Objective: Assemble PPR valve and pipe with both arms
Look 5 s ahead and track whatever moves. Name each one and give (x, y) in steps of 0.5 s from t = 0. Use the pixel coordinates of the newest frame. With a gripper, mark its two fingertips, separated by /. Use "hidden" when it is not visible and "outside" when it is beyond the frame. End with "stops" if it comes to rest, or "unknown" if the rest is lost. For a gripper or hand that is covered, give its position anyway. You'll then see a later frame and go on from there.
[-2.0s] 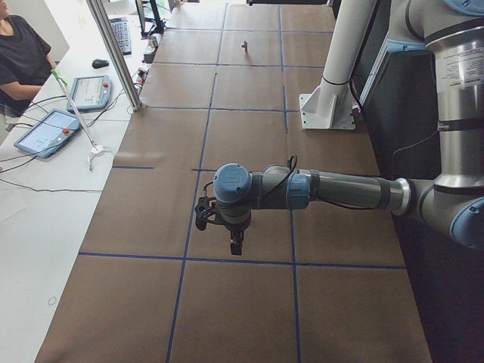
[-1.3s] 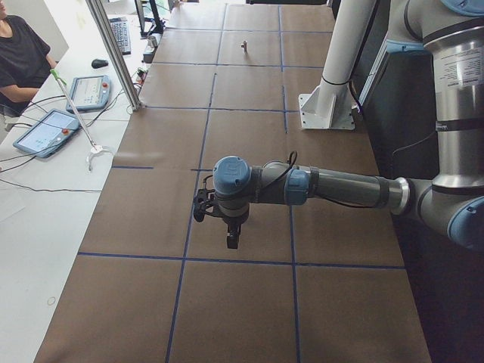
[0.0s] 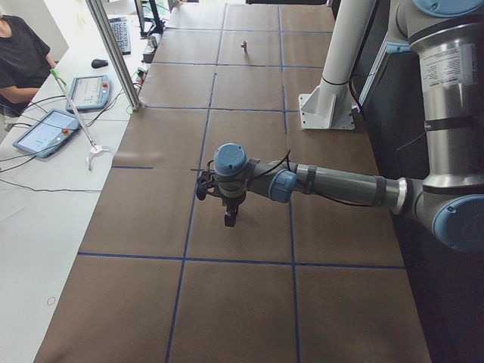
white PPR valve with red handle: hidden (231, 202) (231, 202) (231, 202) (231, 202) (231, 202) (234, 165) (236, 127) (240, 108) (245, 100) (247, 101)
robot's left gripper: (234, 221)/(238, 197) (232, 203)/(233, 182) (230, 206)/(230, 186) (233, 209)/(234, 190) (235, 209)/(235, 191) (234, 200)/(234, 191) (225, 166)/(227, 157) (236, 127)/(237, 119) (248, 106)/(248, 100) (249, 101)/(250, 95) (251, 104)/(252, 98)

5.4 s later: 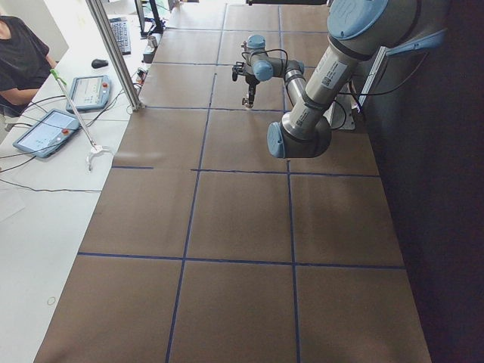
robot's left gripper: (252, 104)/(252, 98) (252, 105)/(253, 99) (252, 105)/(253, 98) (252, 106)/(253, 96) (251, 99)/(252, 88) (248, 96)/(249, 83) stops
robot's right gripper: (251, 7)/(249, 3) (251, 7)/(249, 3) (251, 7)/(249, 3) (251, 7)/(249, 3) (248, 11)/(247, 7) (244, 25)/(244, 20) (246, 39)/(245, 32) (245, 47)/(244, 40) (246, 49)/(245, 43) (246, 48)/(245, 46) (236, 49)/(236, 47)

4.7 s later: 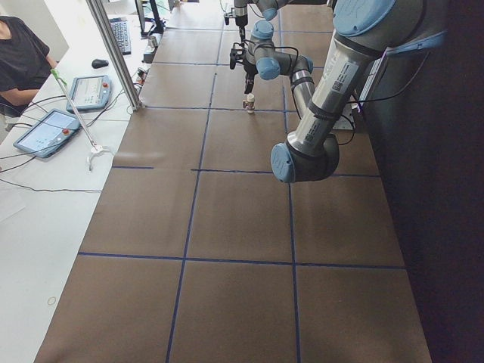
robot's left gripper: (246, 94)/(247, 79) (247, 99)/(247, 85) (247, 116)/(247, 102) (248, 122)/(249, 108) (248, 121)/(249, 107) (248, 121)/(249, 107) (248, 120)/(249, 106) (248, 119)/(250, 105) (248, 119)/(249, 105) (244, 134)/(246, 119) (236, 159)/(242, 143)
robot's right gripper: (243, 47)/(243, 45) (233, 56)/(234, 54) (234, 77)/(236, 75) (242, 88)/(244, 86) (247, 92)/(249, 90) (248, 93)/(250, 91) (249, 92)/(251, 90) (249, 93)/(251, 91) (247, 93)/(253, 87) (246, 69)/(252, 65) (245, 38)/(248, 33)

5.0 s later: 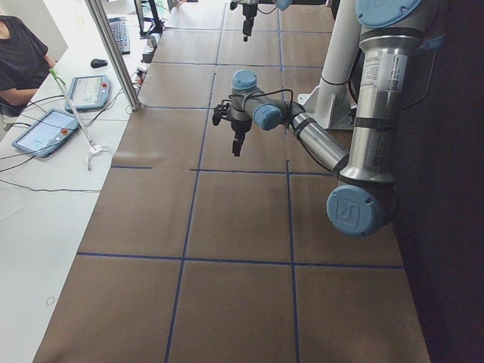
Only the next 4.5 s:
robot's left gripper: (235, 161)/(241, 145) (209, 193)/(219, 173) (206, 223)/(217, 199) (208, 233)/(218, 209) (208, 230)/(218, 206) (206, 228)/(217, 205) (207, 228)/(218, 204) (208, 228)/(220, 205) (208, 225)/(217, 201) (206, 221)/(216, 198)
robot's right gripper: (245, 36)/(248, 31) (243, 16)/(243, 10) (245, 7)/(243, 1) (247, 5)/outside (248, 6)/(245, 0) (246, 7)/(244, 2) (244, 8)/(242, 3) (243, 8)/(242, 3) stops

